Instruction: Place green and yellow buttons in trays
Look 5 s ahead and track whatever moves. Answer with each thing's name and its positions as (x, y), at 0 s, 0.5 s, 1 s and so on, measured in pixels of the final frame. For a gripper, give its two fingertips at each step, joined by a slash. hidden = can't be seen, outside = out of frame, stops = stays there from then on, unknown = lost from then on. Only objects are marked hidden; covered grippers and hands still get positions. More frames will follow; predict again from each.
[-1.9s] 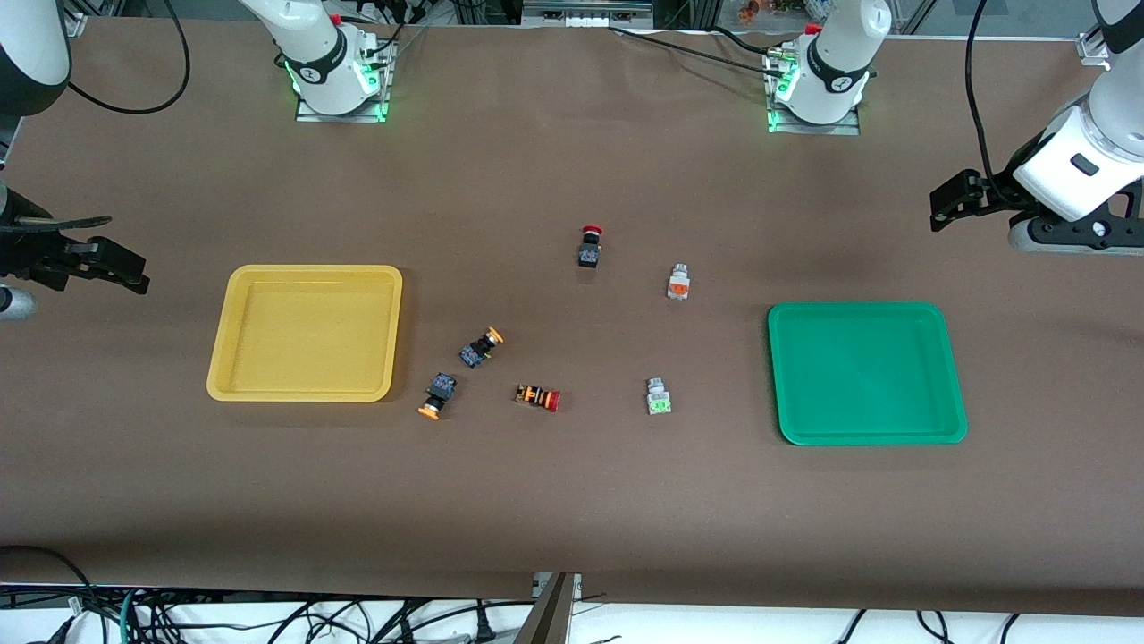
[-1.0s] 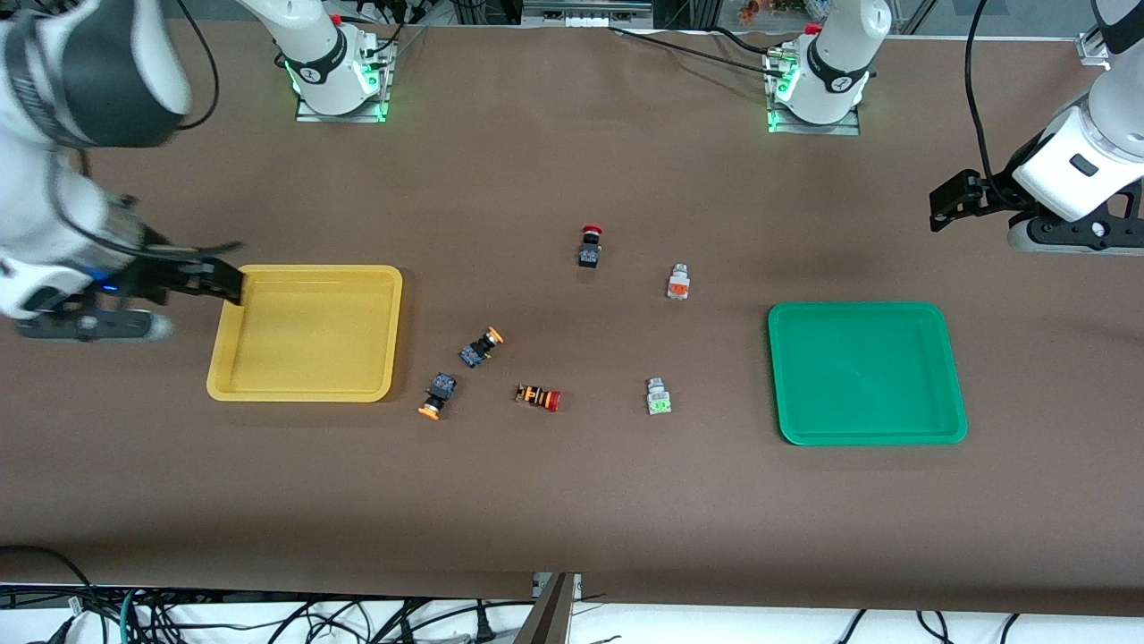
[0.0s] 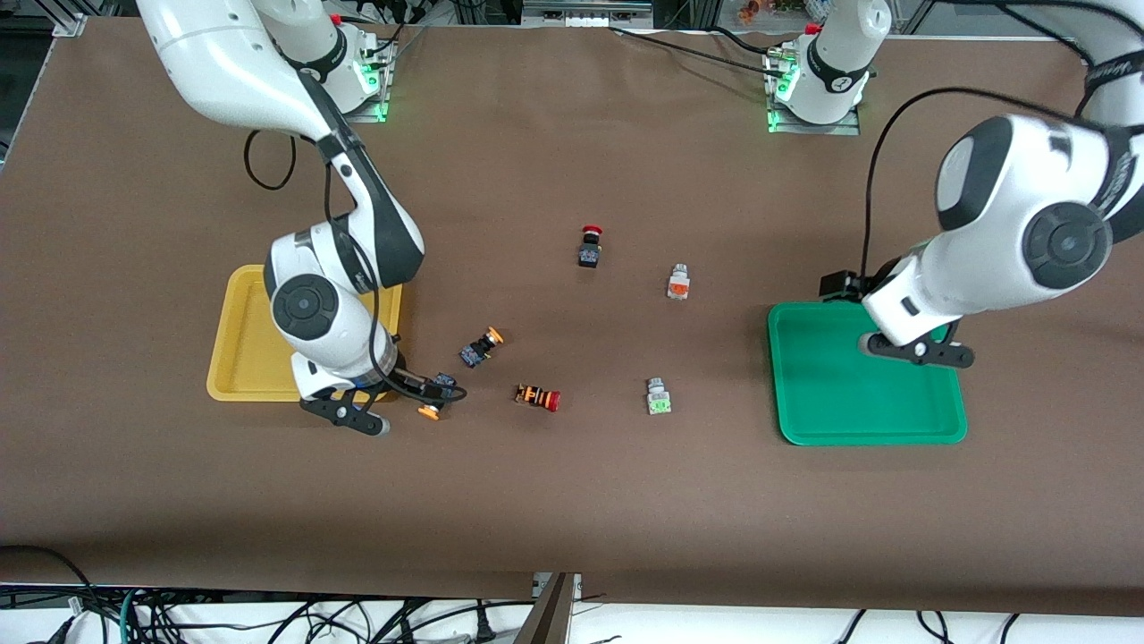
black button with yellow cap: (436, 395) (436, 395) (437, 395) (440, 394) (414, 395) (356, 384) (312, 359) (288, 338) hidden hidden (288, 338)
robot's left gripper: (825, 297)/(884, 306) (755, 325)/(808, 336) (709, 334)/(758, 346) (701, 331)/(749, 343) (661, 296)/(705, 309) (654, 279)/(693, 289) (674, 280)/(693, 285) (777, 334)/(798, 340) (851, 347)/(872, 356) stops
robot's right gripper: (381, 382)/(427, 400) (406, 400)/(446, 420) (422, 396)/(458, 416) (422, 399)/(448, 414) (422, 408)/(437, 415) (330, 401)/(347, 405) (302, 372)/(320, 375) (269, 339)/(297, 343) (263, 342)/(310, 353) (376, 340)/(419, 360) (426, 339)/(461, 367)

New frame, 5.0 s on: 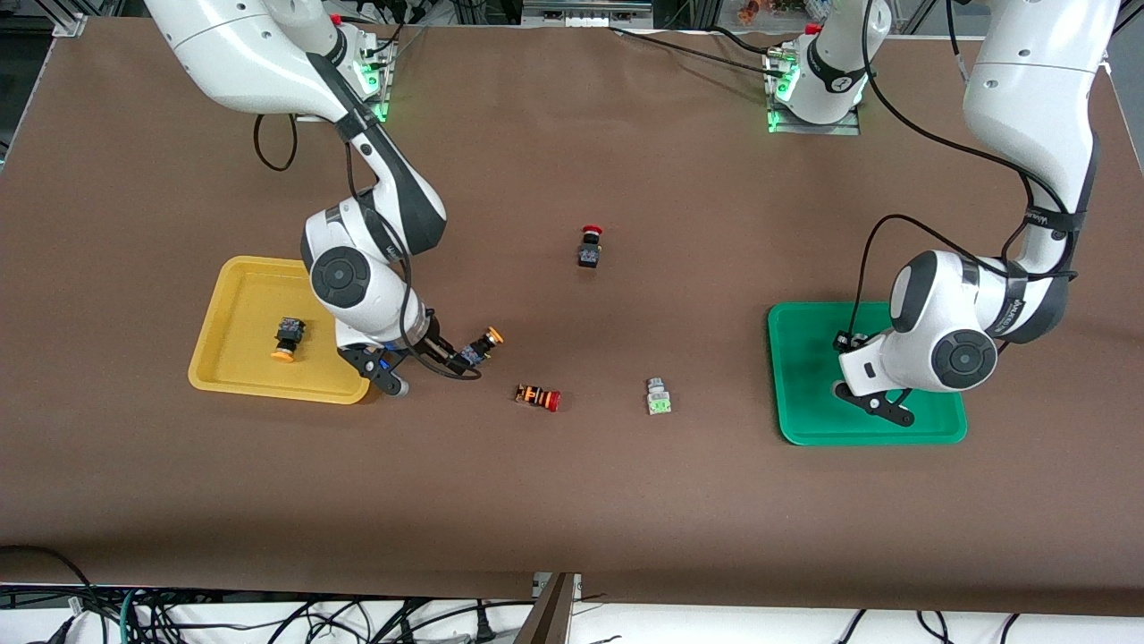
black button with yellow cap: (481, 345) (481, 345) (481, 345) (485, 344) (489, 342) (487, 344) (446, 348) (390, 342) (348, 335) (340, 323) (340, 322)
white and orange button: hidden hidden (846, 386) (846, 370) (846, 360) (846, 360) (846, 360) (846, 360) (846, 360) hidden hidden
robot's left gripper: (843, 349)/(863, 358) (842, 352)/(862, 360) (829, 356)/(869, 374) (766, 358)/(817, 374) (685, 385)/(737, 387) (636, 389)/(684, 383) (636, 398)/(678, 393) (647, 399)/(668, 397) (680, 398)/(703, 398) (778, 384)/(802, 389) (888, 370)/(910, 379)
robot's right gripper: (424, 339)/(459, 367) (455, 339)/(482, 373) (459, 347)/(481, 383) (468, 345)/(489, 380) (472, 340)/(493, 370) (478, 349)/(491, 366) (433, 361)/(449, 375) (375, 354)/(397, 363) (337, 347)/(360, 353) (327, 331)/(349, 335) (292, 332)/(338, 341)

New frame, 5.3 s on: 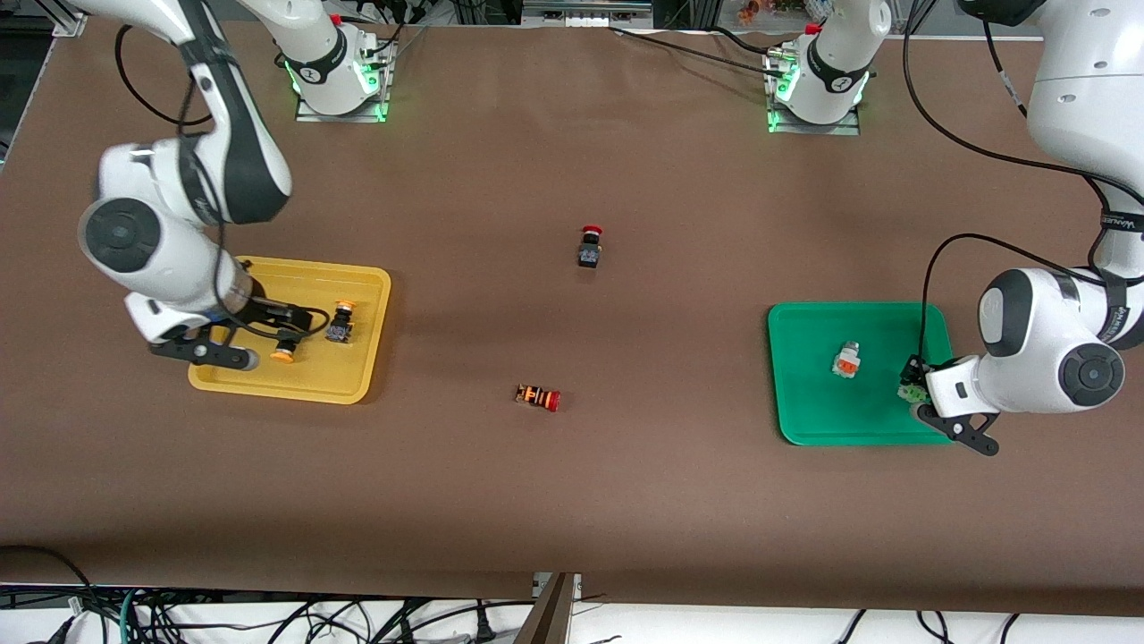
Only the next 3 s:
robot's left gripper: (904, 379)/(923, 390) (897, 375)/(916, 387) (881, 359)/(929, 386) (907, 307)/(967, 335) (946, 246)/(1019, 265) (958, 225)/(1031, 230) (958, 231)/(1031, 235)
robot's right gripper: (244, 319)/(299, 329) (177, 317)/(240, 319) (92, 303)/(164, 301) (20, 276)/(97, 278) (48, 271)/(121, 277) (57, 276)/(127, 281) (74, 288)/(142, 292)

